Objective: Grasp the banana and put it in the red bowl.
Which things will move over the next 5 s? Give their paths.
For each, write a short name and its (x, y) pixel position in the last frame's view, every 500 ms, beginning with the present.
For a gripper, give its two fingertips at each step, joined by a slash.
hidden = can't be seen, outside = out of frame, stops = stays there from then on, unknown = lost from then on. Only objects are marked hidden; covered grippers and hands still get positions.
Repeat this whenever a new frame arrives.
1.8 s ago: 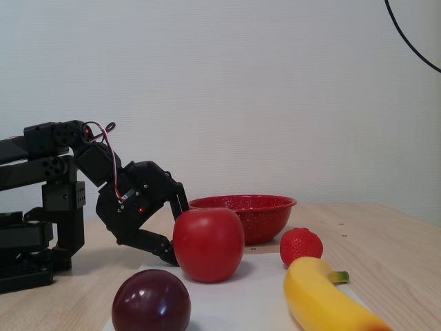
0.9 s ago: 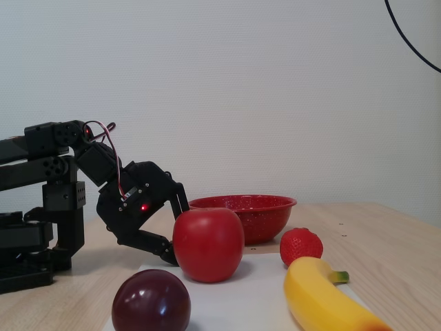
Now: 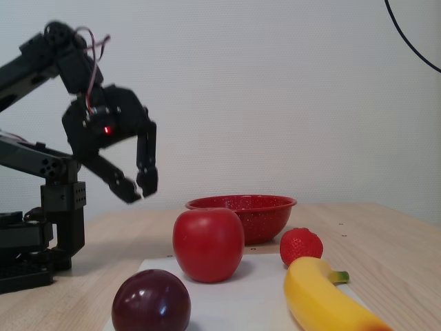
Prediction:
yellow banana: (324, 303) (324, 303) (324, 303) (324, 303) (324, 303) (324, 303) (324, 303) (324, 303) (318, 303) (294, 289) (277, 218)
black robot gripper: (136, 201)/(147, 197) (156, 166)/(167, 161) (193, 176)/(209, 172) (215, 201)/(260, 191) (220, 244)/(314, 227) (231, 279)/(338, 263) (237, 306)/(348, 291) (257, 317)/(348, 302) (273, 316)/(341, 302) (256, 299)/(319, 289) (239, 240)/(298, 221)

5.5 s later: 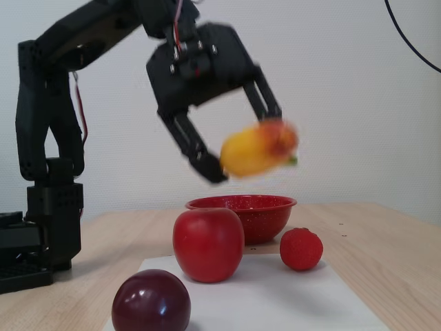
yellow banana: (259, 148) (258, 125) (253, 109) (238, 129) (237, 197) (211, 200) stops
black robot gripper: (222, 181)/(276, 153) (222, 155)/(263, 129) (218, 136)/(248, 112) (204, 150)/(227, 132) (205, 172)/(228, 154) (212, 159)/(223, 151) (212, 133)/(219, 129) (210, 149)/(218, 143) (227, 184)/(234, 176) (233, 210)/(240, 201) (215, 236)/(222, 227)

